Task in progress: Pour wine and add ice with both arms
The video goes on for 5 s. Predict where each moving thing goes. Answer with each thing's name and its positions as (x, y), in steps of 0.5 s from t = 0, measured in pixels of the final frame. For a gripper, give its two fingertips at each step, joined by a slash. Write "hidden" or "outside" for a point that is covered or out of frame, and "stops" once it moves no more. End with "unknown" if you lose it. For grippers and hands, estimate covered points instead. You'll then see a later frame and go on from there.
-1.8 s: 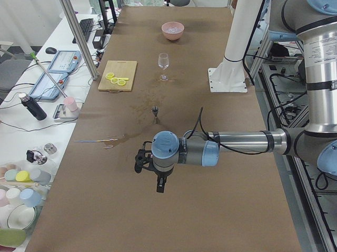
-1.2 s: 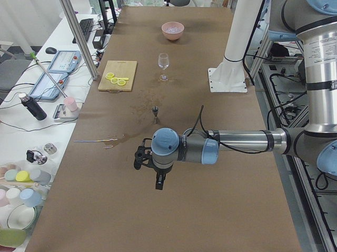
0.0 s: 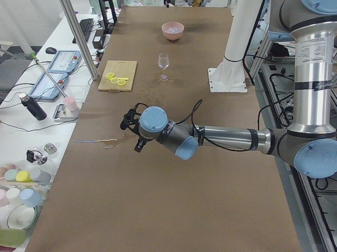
robot's left gripper: (140, 147)/(149, 131) (129, 132)/(139, 119) (136, 126)/(146, 114) (140, 124)/(151, 115) (141, 126)/(152, 116) (150, 123)/(161, 115) (152, 122)/(163, 114) (154, 119)/(164, 110) (150, 120)/(160, 111) (150, 118)/(159, 110) (148, 121)/(157, 112)

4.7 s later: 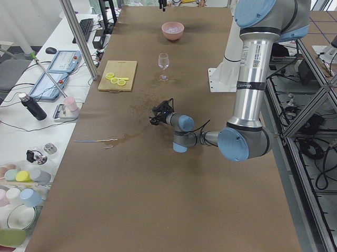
steel jigger: (155, 115) (155, 115) (155, 115) (154, 111) (152, 103) (150, 96) (149, 88) (150, 79) (151, 70) (153, 66) (156, 63)
robot's left gripper: (149, 119)/(159, 111) (148, 121)/(157, 112) (149, 120)/(156, 113) (150, 117)/(154, 113) (151, 113)/(153, 111) (149, 107)/(151, 105) (146, 87)/(148, 85) (145, 77)/(147, 75) (148, 72)/(150, 71) (151, 71)/(153, 70) (152, 64)/(154, 64)

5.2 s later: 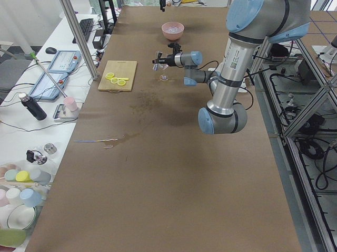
steel jigger: (157, 61) (158, 60) (159, 59) (158, 58) (157, 57) (157, 56) (158, 55) (159, 53) (152, 65) (143, 79) (135, 93)
robot's left gripper: (153, 62)/(154, 62) (155, 62)/(156, 63) (155, 61)/(156, 62) (153, 59)/(155, 60) (152, 58)/(154, 60) (151, 59)/(152, 61) (152, 56)/(153, 59) (154, 53)/(155, 56) (152, 47)/(153, 49) (136, 72)/(137, 72) (128, 98)/(129, 97)

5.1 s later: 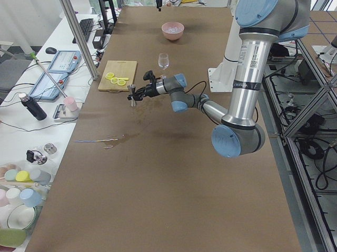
steel jigger: (133, 96) (129, 115) (125, 134) (124, 145) (125, 150) (126, 154) stops
robot's left gripper: (127, 103)/(128, 102) (122, 123)/(122, 120) (122, 141)/(123, 138) (122, 151)/(123, 148) (123, 153)/(123, 150) (124, 156)/(125, 152) (125, 161)/(128, 149) (137, 163)/(141, 149) (143, 169)/(147, 153) (143, 175)/(147, 157) (142, 178)/(145, 159)
robot's right gripper: (159, 12)/(157, 9) (155, 13)/(152, 10) (153, 15)/(150, 12) (153, 16)/(151, 12) (154, 16)/(151, 13) (154, 16)/(151, 13) (154, 16)/(151, 13) (153, 16)/(151, 12) (153, 19)/(151, 15) (163, 24)/(161, 20) (174, 30)/(171, 27)

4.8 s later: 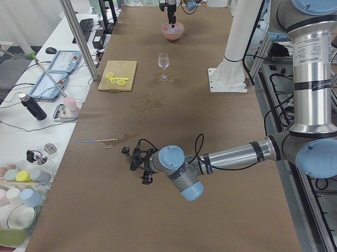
clear ice cube: (173, 29) (173, 29) (173, 29) (173, 29) (173, 30) (168, 31) (163, 33) (163, 40) (163, 49) (163, 58) (164, 66)
robot's right gripper: (172, 29)/(169, 25) (175, 31)/(170, 28) (174, 32)/(170, 29) (174, 32)/(171, 30) (173, 32)/(171, 31) (168, 28)/(167, 26) (162, 34)/(161, 33) (162, 49)/(162, 48) (161, 53)/(161, 52) (158, 46)/(157, 43) (152, 25)/(149, 20)

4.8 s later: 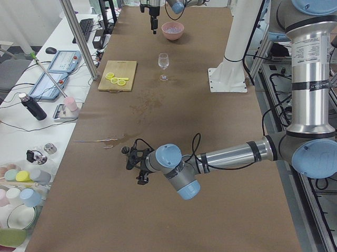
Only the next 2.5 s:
robot's left gripper: (138, 178)/(141, 160) (139, 186)/(143, 167) (141, 187)/(144, 168) (145, 184)/(148, 166) (150, 183)/(155, 166) (154, 176)/(163, 160)
robot's right gripper: (153, 32)/(151, 28) (151, 11)/(148, 7) (155, 5)/(153, 1) (158, 6)/(156, 3) stops

